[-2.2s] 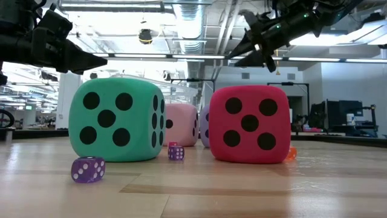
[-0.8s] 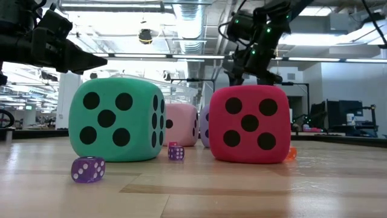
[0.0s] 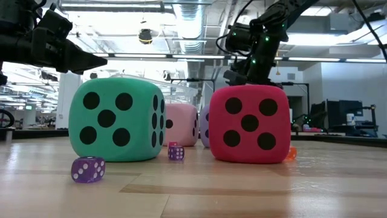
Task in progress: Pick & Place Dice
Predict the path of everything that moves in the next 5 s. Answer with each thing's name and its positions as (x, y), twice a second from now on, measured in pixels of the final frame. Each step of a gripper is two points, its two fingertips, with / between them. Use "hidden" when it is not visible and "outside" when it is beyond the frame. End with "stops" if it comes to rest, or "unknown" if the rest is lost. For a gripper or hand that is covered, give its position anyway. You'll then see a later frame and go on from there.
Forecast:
light pink foam die: hidden hidden hidden hidden hidden hidden hidden (212, 73) (178, 63) (169, 81) hidden
robot's right gripper: (235, 111)/(255, 113) (236, 113)/(256, 115) (237, 118)/(257, 120) (238, 118)/(258, 121) (236, 118)/(256, 120) (233, 116)/(253, 119) (230, 109)/(247, 112) (207, 61)/(220, 68) (174, 43)/(187, 51) (163, 71)/(177, 75) (162, 74)/(176, 78)

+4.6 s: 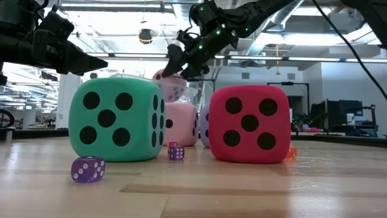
robot's right gripper: (163, 75)/(177, 78) (161, 73)/(177, 78) (165, 61)/(179, 67) (199, 55)/(208, 60) (226, 73)/(236, 77) (226, 99)/(236, 99) (215, 120)/(233, 123) (211, 114)/(231, 117) (211, 112)/(230, 117) (208, 106)/(224, 111) (210, 115)/(225, 120)

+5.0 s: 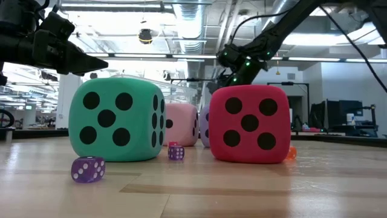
robot's right gripper: (210, 115)/(225, 120) (208, 128)/(222, 129) (208, 131)/(221, 132) (213, 125)/(219, 127) (218, 126)/(216, 126) (217, 128)/(216, 127) (217, 135)/(216, 134) (217, 139)/(216, 137) (217, 139)/(217, 137) (219, 139)/(218, 138) (218, 135)/(218, 135)

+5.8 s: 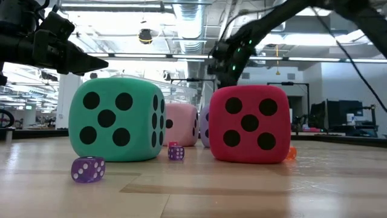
robot's left gripper: (109, 66)/(109, 66) (109, 66)/(109, 66) (102, 25)/(102, 25) (99, 9)/(98, 9) (99, 9)/(98, 9) (99, 9)/(98, 8) (99, 9)/(98, 8) (97, 3)/(97, 3) (97, 3)/(97, 3) (117, 43)/(117, 43) (140, 57)/(140, 57)
robot's right gripper: (216, 105)/(216, 105) (211, 89)/(211, 89) (217, 79)/(217, 79) (218, 60)/(218, 61) (218, 60)/(218, 60) (219, 59)/(219, 59) (223, 63)/(223, 63) (223, 65)/(223, 66) (233, 66)/(233, 66) (253, 43)/(254, 43) (249, 52)/(249, 53)

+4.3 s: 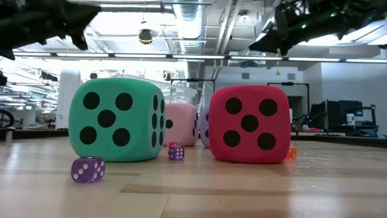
clear plastic container: (151, 109) (151, 109) (151, 109) (147, 109) (126, 109) (105, 109) stops
robot's left gripper: (104, 12)/(103, 12) (132, 46)/(132, 46) (139, 69)/(139, 69) (120, 91)/(120, 91) (96, 93)/(96, 93) (76, 88)/(76, 88) (112, 67)/(112, 67) (130, 57)/(130, 57) (137, 38)/(137, 38) (126, 35)/(126, 35) (115, 34)/(115, 34)

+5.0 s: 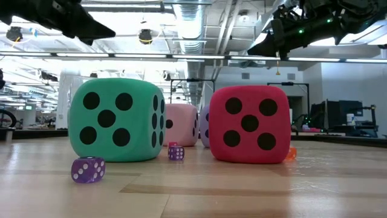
robot's left gripper: (115, 34)/(115, 34) (102, 34)/(102, 34) (99, 31)/(99, 31) (101, 36)/(101, 36) stops
robot's right gripper: (247, 53)/(247, 53) (247, 52)/(247, 52) (247, 52)/(247, 53) (246, 46)/(246, 46) (221, 47)/(221, 47) (198, 58)/(198, 58) (192, 71)/(192, 71) (188, 88)/(188, 88) (189, 88)/(189, 88) (188, 88)/(188, 88) (188, 110)/(188, 110)

